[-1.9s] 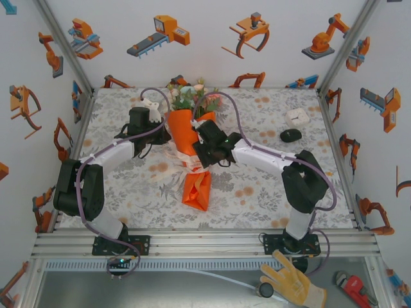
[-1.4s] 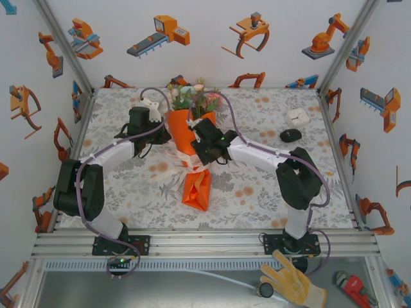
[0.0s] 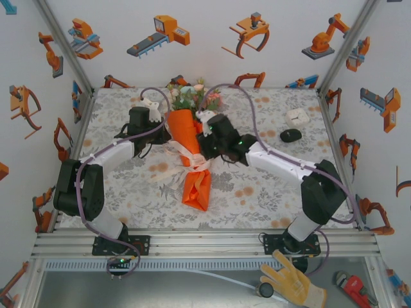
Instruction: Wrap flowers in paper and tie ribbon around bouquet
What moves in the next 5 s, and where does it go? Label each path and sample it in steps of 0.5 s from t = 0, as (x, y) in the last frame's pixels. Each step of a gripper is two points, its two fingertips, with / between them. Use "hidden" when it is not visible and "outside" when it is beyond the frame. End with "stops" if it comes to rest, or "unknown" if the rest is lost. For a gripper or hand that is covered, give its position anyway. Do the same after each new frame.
cream ribbon: (187, 163) (187, 163) (187, 163) (186, 163) (184, 164) (182, 165) (180, 163) (179, 160) stops
robot's left gripper: (169, 127)/(169, 127) (171, 128)/(171, 128) (171, 128)/(171, 128) (171, 128)/(171, 128) (169, 134)/(169, 134) (164, 142)/(164, 142) (167, 146)/(167, 146) (166, 146)/(166, 146) (166, 147)/(166, 147) (164, 149)/(165, 149) (156, 139)/(167, 139)
robot's right gripper: (199, 143)/(207, 138) (204, 143)/(210, 142) (200, 148)/(206, 146) (200, 151)/(204, 149) (200, 151)/(200, 151) (199, 143)/(199, 143) (196, 137)/(196, 137) (189, 139)/(190, 138) (185, 139)/(187, 137) (186, 136)/(186, 136) (186, 140)/(186, 140)

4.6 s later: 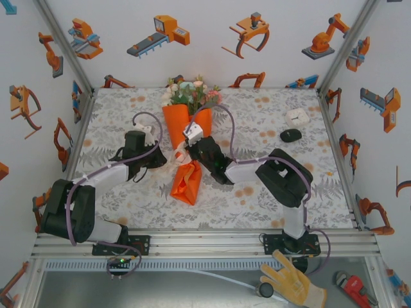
cream ribbon: (178, 159) (176, 159) (173, 160) (174, 162) (175, 165) stops
robot's left gripper: (161, 151)/(164, 151) (161, 135)/(172, 136) (139, 131)/(157, 130) (139, 134)/(157, 133) (182, 137)/(188, 146) (190, 138)/(192, 145) (191, 144)/(193, 151) (197, 147)/(197, 148) (195, 145)/(195, 145) (194, 142)/(194, 142) (194, 140)/(194, 140)
robot's right gripper: (186, 137)/(186, 137) (186, 141)/(186, 141) (188, 141)/(188, 141) (188, 143)/(188, 143) (189, 147)/(189, 147) (189, 148)/(189, 148) (190, 148)/(190, 148) (190, 147)/(190, 147) (192, 148)/(198, 142) (191, 149)/(197, 144) (186, 150)/(192, 143)

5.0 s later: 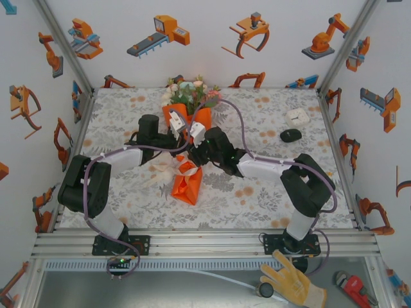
robot's left gripper: (194, 140)/(194, 140) (193, 140)/(193, 140) (193, 139)/(193, 139) (194, 139)/(194, 139) (193, 137)/(193, 137) (193, 137)/(193, 137) (193, 137)/(193, 137) (193, 139)/(193, 139) (187, 140)/(192, 145) (178, 119)/(184, 121) (181, 130)/(186, 130)
robot's right gripper: (186, 150)/(192, 143) (187, 148)/(194, 144) (194, 156)/(198, 154) (190, 151)/(190, 151) (189, 142)/(189, 142) (187, 143)/(190, 142) (192, 142)/(195, 141) (190, 137)/(192, 136) stops

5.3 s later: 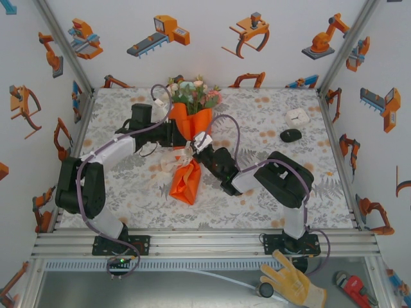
robot's left gripper: (183, 134)/(188, 134) (188, 137)/(188, 137) (185, 136)/(185, 136) (189, 137)/(192, 138) (194, 140)/(197, 141) (193, 142)/(196, 144) (192, 147)/(195, 149) (192, 142)/(194, 143) (190, 139)/(190, 139) (192, 136)/(192, 136) (194, 137)/(194, 137)
robot's right gripper: (189, 137)/(189, 137) (188, 138)/(188, 138) (192, 150)/(196, 147) (195, 150)/(195, 150) (194, 148)/(194, 148) (192, 150)/(192, 150) (193, 146)/(193, 146) (192, 145)/(192, 145) (192, 154)/(197, 150) (196, 126)/(201, 124) (192, 140)/(199, 140)

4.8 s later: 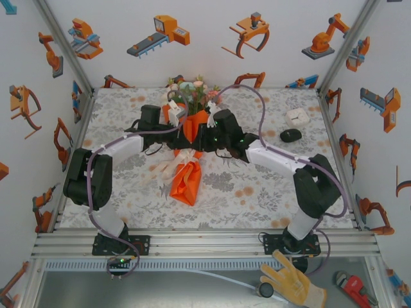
robot's left gripper: (193, 137)/(193, 137) (195, 138)/(195, 138) (196, 141)/(196, 141) (163, 136)/(172, 137) (147, 181)/(155, 175) (150, 172)/(159, 165) (152, 173)/(159, 166) (151, 169)/(160, 158) (149, 167)/(153, 162) (155, 160)/(155, 160) (135, 162)/(135, 162)
robot's right gripper: (193, 136)/(199, 136) (194, 139)/(201, 138) (194, 139)/(195, 139) (202, 145)/(202, 145) (200, 139)/(200, 139) (200, 139)/(200, 139) (199, 140)/(199, 140) (199, 139)/(199, 139) (199, 140)/(199, 140) (198, 141)/(198, 141) (216, 149)/(216, 149)

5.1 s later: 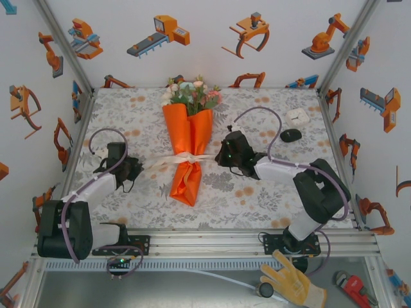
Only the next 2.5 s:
cream ribbon: (182, 160) (182, 160) (185, 161) (188, 163) (192, 164) (192, 163)
robot's left gripper: (132, 163)/(132, 163) (122, 167)/(122, 167) (120, 165)/(120, 165) (120, 167)/(120, 167) (117, 166)/(124, 154) (90, 167)/(108, 153)
robot's right gripper: (220, 150)/(220, 150) (231, 149)/(231, 149) (242, 149)/(242, 149) (249, 152)/(249, 152) (248, 152)/(257, 155) (296, 142)/(309, 150)

